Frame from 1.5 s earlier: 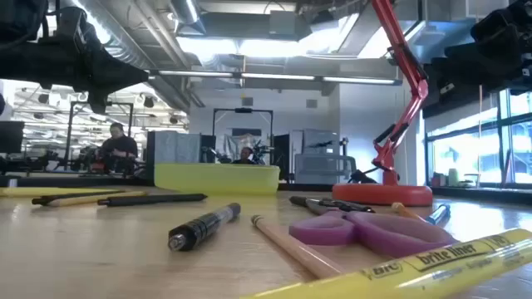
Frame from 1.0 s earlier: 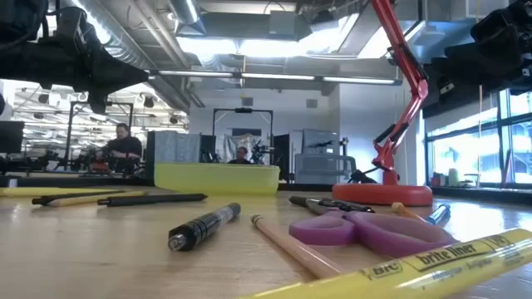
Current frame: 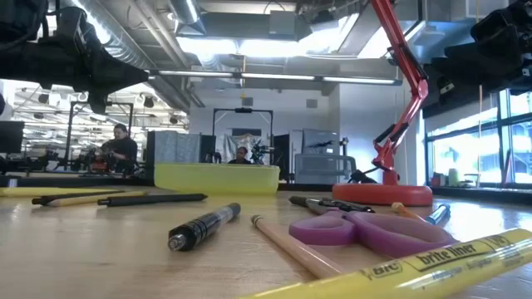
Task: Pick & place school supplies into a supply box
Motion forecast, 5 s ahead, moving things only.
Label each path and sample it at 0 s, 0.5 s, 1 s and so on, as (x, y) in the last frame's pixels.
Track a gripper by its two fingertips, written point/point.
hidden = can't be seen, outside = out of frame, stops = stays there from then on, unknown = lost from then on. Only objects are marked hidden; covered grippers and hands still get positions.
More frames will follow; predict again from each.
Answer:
robot's left gripper: (149, 79)/(149, 78) (149, 79)/(149, 78) (149, 79)/(149, 78) (149, 79)/(149, 78) (149, 79)/(149, 78) (149, 79)/(149, 79) (149, 81)/(149, 79) (149, 83)/(146, 69) (149, 49)/(142, 30) (118, 115)/(117, 109) (50, 170)/(47, 171)
robot's right gripper: (444, 52)/(433, 61) (444, 52)/(433, 61) (444, 52)/(433, 61) (444, 52)/(433, 61) (444, 52)/(433, 61) (444, 52)/(433, 61) (444, 52)/(433, 61) (444, 52)/(433, 61) (444, 52)/(433, 61) (423, 65)/(416, 73) (423, 66)/(416, 73)

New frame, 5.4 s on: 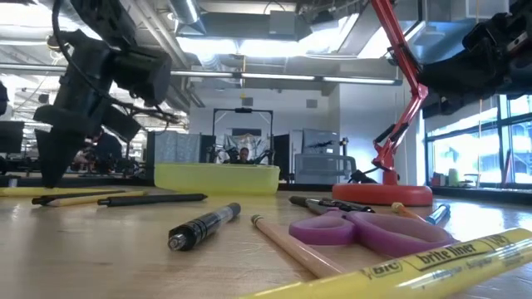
yellow highlighter: (50, 192) (50, 192) (50, 192) (67, 169) (199, 127) hidden hidden hidden hidden hidden hidden
robot's left gripper: (53, 184)/(49, 187) (38, 194)/(33, 198) (34, 196)/(32, 197) (58, 169)/(56, 169) (191, 137)/(189, 137) (212, 167)/(211, 168) (208, 183)/(207, 184) (209, 183)/(207, 184) (208, 183)/(207, 184) (207, 154)/(203, 158) (198, 102)/(200, 93)

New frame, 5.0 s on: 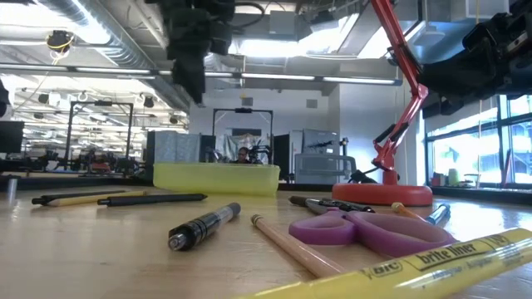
black pen: (79, 197) (79, 197) (79, 197) (78, 197) (77, 197) (78, 195) (107, 175) (162, 145) (196, 138) hidden hidden
yellow pencil: (96, 199) (96, 199) (96, 199) (100, 199) (106, 199) (127, 200) (139, 200) stops
robot's left gripper: (198, 102)/(200, 93) (113, 148)/(125, 146) (72, 170)/(90, 170) (50, 185)/(71, 188) (38, 206)/(57, 211) (46, 209)/(51, 210) (79, 178)/(82, 178) (158, 147)/(160, 147) (191, 144)/(191, 143) (201, 134)/(202, 133) (203, 168)/(203, 168)
robot's right gripper: (423, 70)/(416, 78) (423, 70)/(416, 78) (423, 70)/(416, 78) (423, 71)/(416, 77) (423, 71)/(416, 77) (423, 71)/(416, 77) (423, 71)/(416, 77) (423, 71)/(416, 77) (419, 73)/(414, 80) (410, 79)/(408, 85) (410, 79)/(408, 85)

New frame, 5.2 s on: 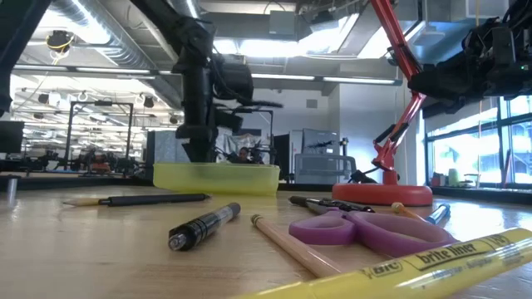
yellow pencil: (137, 199) (137, 199) (137, 199) (137, 199) (137, 199) (137, 199) (137, 199) (137, 199) (135, 199) (135, 196) (135, 188)
robot's left gripper: (201, 177)/(201, 178) (199, 179)/(198, 180) (198, 167)/(196, 170) (194, 122)/(196, 120) (203, 123)/(211, 119) (209, 153)/(221, 152) (198, 183)/(213, 186) (198, 195)/(212, 199) (203, 199)/(206, 200) (205, 199)/(205, 199) (212, 191)/(213, 191)

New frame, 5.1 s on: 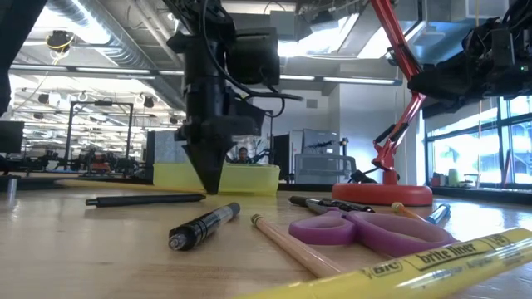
yellow pencil: (135, 186) (159, 152) (183, 152) (207, 160) (223, 166) hidden hidden hidden hidden hidden hidden
robot's left gripper: (210, 191)/(211, 191) (225, 153)/(226, 153) (259, 118)/(260, 118) (263, 141)/(263, 141) (260, 164)/(261, 164) (265, 163)/(266, 163) (248, 159)/(250, 158) (192, 124)/(200, 124) (179, 117)/(189, 115) (131, 147)/(145, 150) (102, 192)/(117, 196)

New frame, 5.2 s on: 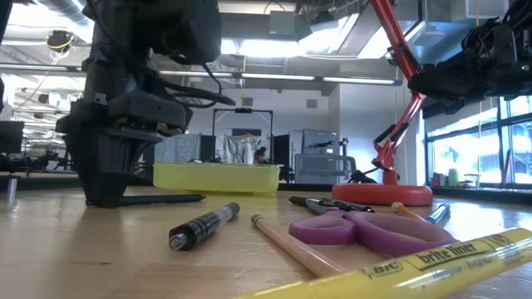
black pen: (145, 200) (157, 189) (169, 179) (201, 156) (221, 151) hidden hidden hidden hidden hidden hidden
robot's left gripper: (96, 203)/(111, 206) (106, 204)/(112, 205) (115, 197)/(118, 198) (173, 154)/(175, 154) (190, 154)/(191, 155) (191, 171)/(190, 173) (192, 172)/(191, 174) (193, 172)/(191, 174) (201, 144)/(201, 145) (211, 93)/(212, 91) (197, 103)/(197, 100)

